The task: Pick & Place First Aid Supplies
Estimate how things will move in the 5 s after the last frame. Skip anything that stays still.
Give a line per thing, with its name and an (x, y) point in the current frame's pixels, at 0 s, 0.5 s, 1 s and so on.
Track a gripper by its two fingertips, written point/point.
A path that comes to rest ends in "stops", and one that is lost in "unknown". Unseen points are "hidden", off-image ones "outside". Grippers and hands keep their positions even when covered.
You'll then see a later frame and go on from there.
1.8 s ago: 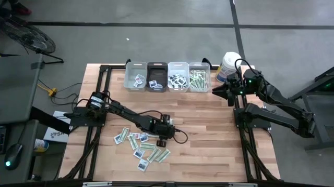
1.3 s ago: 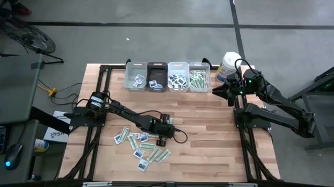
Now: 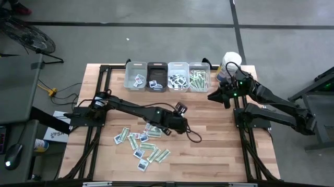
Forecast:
green and white wrapped bandage: (177, 116) (186, 106) (195, 97) (199, 98) (199, 97) (199, 97) (199, 98) (198, 91) (198, 83) (199, 74) (202, 69)
robot's left gripper: (181, 116)/(181, 116) (190, 104)/(190, 104) (190, 102)/(190, 102) (193, 103)/(193, 103) (194, 103)/(194, 103) (194, 103)/(194, 103) (194, 103)/(193, 103) (190, 97)/(187, 100) (171, 91)/(169, 95) (167, 81)/(166, 86) (171, 82)/(171, 88)
robot's right gripper: (207, 98)/(207, 97) (205, 102)/(205, 98) (203, 101)/(201, 97) (204, 96)/(202, 92) (204, 97)/(200, 94) (202, 95)/(200, 94) (201, 96)/(201, 95) (201, 93)/(201, 93) (203, 82)/(203, 82) (202, 71)/(202, 71) (206, 68)/(206, 68)

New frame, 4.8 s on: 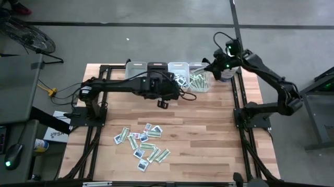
green and white wrapped bandage: (200, 71) (203, 69) (202, 72) (199, 76) (197, 78) stops
robot's left gripper: (173, 85)/(172, 90) (159, 80)/(161, 85) (143, 80)/(145, 85) (140, 79)/(141, 84) (140, 80)/(141, 85) (140, 81)/(141, 86) (140, 85)/(140, 90) (140, 95)/(139, 100) (131, 111)/(130, 116) (126, 122)/(124, 127) (128, 126)/(125, 130)
robot's right gripper: (203, 69)/(203, 69) (207, 67)/(207, 67) (206, 69)/(206, 69) (201, 75)/(201, 75) (200, 81)/(200, 81) (200, 80)/(201, 77) (200, 75)/(202, 71) (199, 80)/(200, 76) (201, 91)/(202, 86) (201, 97)/(201, 92) (199, 99)/(199, 93)

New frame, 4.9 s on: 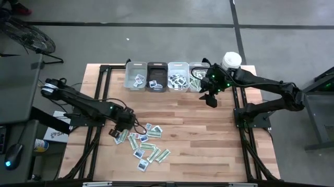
green and white wrapped bandage: (124, 135) (124, 135) (125, 133) (137, 120) (149, 106) (164, 85) (169, 72) (170, 72) (170, 72) (180, 63) (194, 62)
robot's left gripper: (128, 125)/(126, 129) (127, 127)/(125, 130) (125, 128)/(125, 129) (124, 129)/(124, 129) (142, 112)/(142, 112) (160, 78)/(160, 78) (164, 67)/(164, 67) (164, 66)/(164, 66) (164, 66)/(165, 67) (155, 59)/(159, 66) (139, 61)/(142, 68)
robot's right gripper: (199, 99)/(199, 93) (199, 99)/(199, 93) (199, 98)/(199, 93) (199, 98)/(199, 93) (195, 96)/(195, 91) (186, 92)/(186, 86) (177, 79)/(178, 72) (172, 78)/(174, 72) (173, 74)/(173, 74) (180, 65)/(180, 65) (195, 63)/(195, 63)

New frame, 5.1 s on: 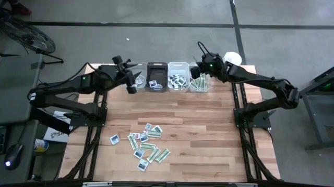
green and white wrapped bandage: (196, 61) (201, 70) (201, 74) (201, 76) stops
robot's left gripper: (138, 64)/(141, 71) (136, 73)/(139, 80) (135, 73)/(138, 80) (134, 73)/(137, 79) (135, 74)/(138, 80) (134, 76)/(137, 82) (141, 90)/(142, 96) (146, 113)/(145, 119) (135, 128)/(136, 134) (127, 134)/(128, 140) (128, 134)/(130, 140)
robot's right gripper: (197, 63)/(197, 63) (199, 71)/(199, 71) (201, 73)/(201, 73) (200, 74)/(201, 74) (200, 75)/(203, 76) (204, 76)/(208, 77) (205, 76)/(208, 76) (201, 83)/(203, 82) (199, 88)/(201, 86) stops

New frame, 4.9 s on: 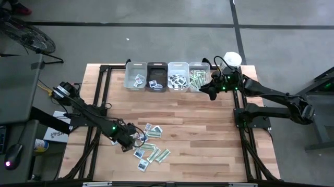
green and white wrapped bandage: (133, 142) hidden hidden hidden hidden (159, 111) (171, 92) (179, 78) (180, 76) (181, 77) (183, 78)
robot's left gripper: (127, 134)/(129, 139) (128, 136)/(130, 141) (128, 138)/(129, 141) (130, 142)/(130, 142) (141, 143)/(141, 143) (156, 108)/(156, 108) (168, 86)/(168, 86) (176, 73)/(176, 73) (176, 73)/(176, 73) (177, 74)/(177, 74) (179, 76)/(179, 76)
robot's right gripper: (199, 90)/(200, 88) (199, 90)/(200, 88) (199, 91)/(200, 89) (199, 92)/(200, 89) (199, 92)/(200, 89) (198, 93)/(198, 90) (192, 91)/(193, 87) (191, 84)/(192, 80) (183, 85)/(185, 80) (182, 83)/(186, 77) (184, 80)/(186, 76)

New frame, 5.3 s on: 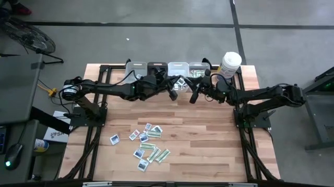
green and white wrapped bandage: (184, 79) (184, 79) (188, 74) (198, 72) (200, 75) (198, 77) stops
robot's left gripper: (180, 77)/(180, 77) (180, 77)/(180, 78) (177, 73)/(179, 78) (168, 67)/(171, 72) (165, 67)/(168, 71) (165, 68)/(168, 72) (165, 68)/(168, 73) (162, 68)/(165, 73) (153, 76)/(156, 81) (145, 92)/(147, 97) (134, 109)/(136, 114)
robot's right gripper: (184, 80)/(185, 78) (184, 79)/(184, 79) (187, 77)/(187, 77) (199, 76)/(199, 76) (200, 74)/(200, 74) (198, 76)/(198, 76) (196, 75)/(198, 77) (199, 74)/(203, 76) (202, 74)/(206, 74) (201, 78)/(205, 77) (200, 80)/(204, 79)

